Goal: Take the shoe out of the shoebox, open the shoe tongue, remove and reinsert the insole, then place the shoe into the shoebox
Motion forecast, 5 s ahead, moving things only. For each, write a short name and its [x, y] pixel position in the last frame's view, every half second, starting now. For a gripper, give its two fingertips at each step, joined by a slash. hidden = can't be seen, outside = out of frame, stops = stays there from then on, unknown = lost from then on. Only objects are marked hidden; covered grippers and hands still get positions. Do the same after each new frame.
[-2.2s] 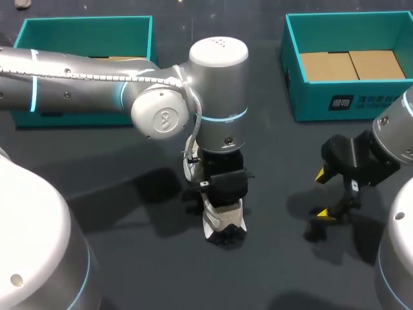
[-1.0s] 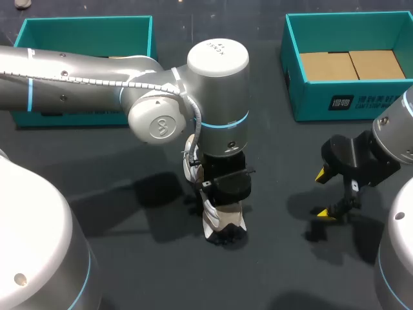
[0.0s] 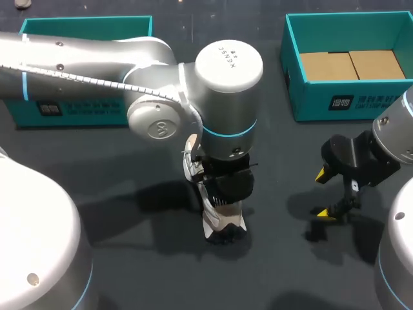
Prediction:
robot's left gripper: [224, 194]/[224, 194] [217, 181]/[214, 182] [223, 181]/[206, 186] [234, 176]/[200, 184] [233, 167]/[199, 176] [221, 150]/[195, 159] [205, 127]/[192, 132] [208, 132]/[197, 136] [212, 154]/[203, 157] [216, 170]/[208, 172] [216, 180]/[208, 182]

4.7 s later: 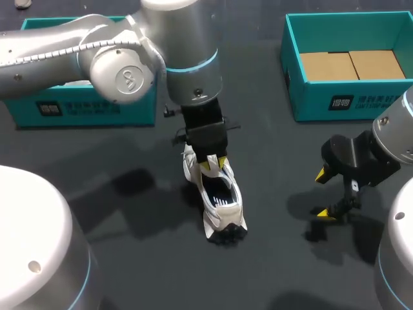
robot's left gripper: [218, 165]/[209, 168] [217, 188]/[209, 190] [220, 177]/[211, 180] [222, 178]/[214, 181] [222, 167]/[195, 182] [227, 165]/[198, 189] [218, 156]/[204, 185] [217, 175]/[223, 205] [220, 191]/[229, 223] [226, 207]/[237, 238] [224, 215]/[236, 246]

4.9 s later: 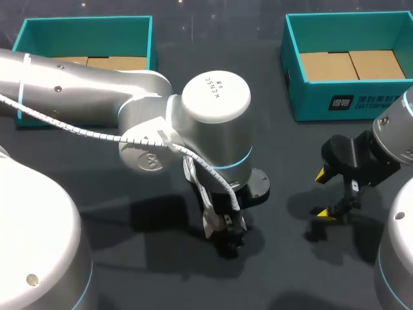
beige sneaker: [215, 189] [215, 189] [215, 188] [215, 187] [216, 179] [210, 159] [193, 119] [176, 80] [129, 34] [88, 5] [65, 0]
robot's left gripper: [225, 214]/[237, 245] [225, 216]/[234, 244] [227, 217]/[233, 239] [228, 225]/[232, 237] [229, 227]/[231, 234] [226, 210]/[227, 217] [206, 166]/[208, 172] [181, 121]/[182, 127] [129, 66]/[129, 70] [80, 33]/[80, 36] [57, 21]/[57, 24]

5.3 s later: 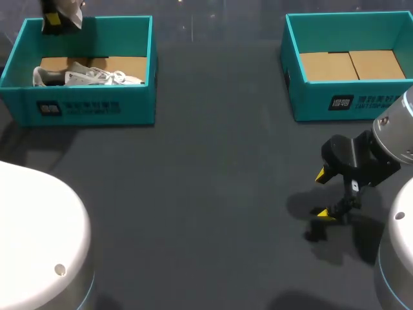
beige sneaker: [65, 0] [48, 0] [48, 0] [55, 2] [63, 4] [70, 15] [75, 22] [80, 30] [85, 41] [90, 47] [93, 50]
robot's left gripper: [56, 20]/[55, 23] [36, 18]/[34, 21] [23, 12]/[19, 15] [17, 10]/[11, 13] [14, 6]/[7, 7] [17, 14]/[10, 13] [25, 19]/[18, 18] [31, 32]/[25, 31] [36, 42]/[30, 41] [46, 46]/[40, 45] [52, 50]/[46, 49]

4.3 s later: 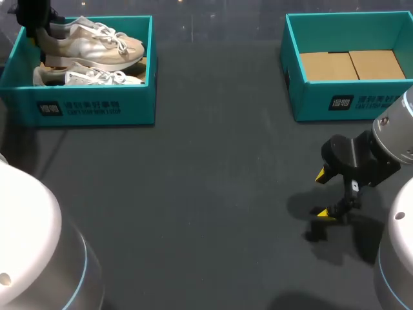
beige sneaker: [89, 46] [92, 49] [94, 51] [96, 54] stops
robot's left gripper: [42, 46]/[36, 45] [50, 47]/[44, 46] [53, 53]/[47, 52] [51, 53]/[45, 52] [54, 57]/[48, 57] [59, 57]/[47, 56] [66, 51]/[38, 49] [61, 35]/[31, 33] [50, 40]/[18, 38] [42, 57]/[10, 56] [48, 71]/[17, 70]

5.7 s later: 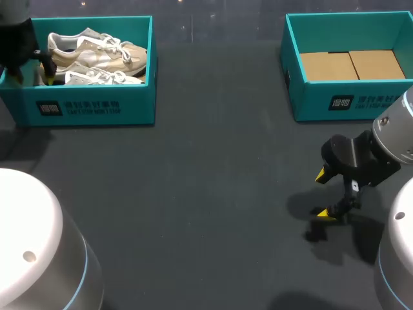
white sneaker with black logo: [88, 88] [88, 88] [88, 88] [89, 86] [85, 79] [82, 64] [80, 46] [81, 27] [102, 21] [145, 56] [179, 95]
robot's left gripper: [49, 84]/[23, 82] [52, 91]/[30, 88] [50, 93]/[31, 91] [43, 92]/[38, 92] [35, 89]/[30, 88] [24, 67]/[18, 67] [17, 45]/[11, 44] [22, 29]/[16, 28] [40, 22]/[33, 21] [79, 58]/[73, 57] [118, 103]/[111, 101]

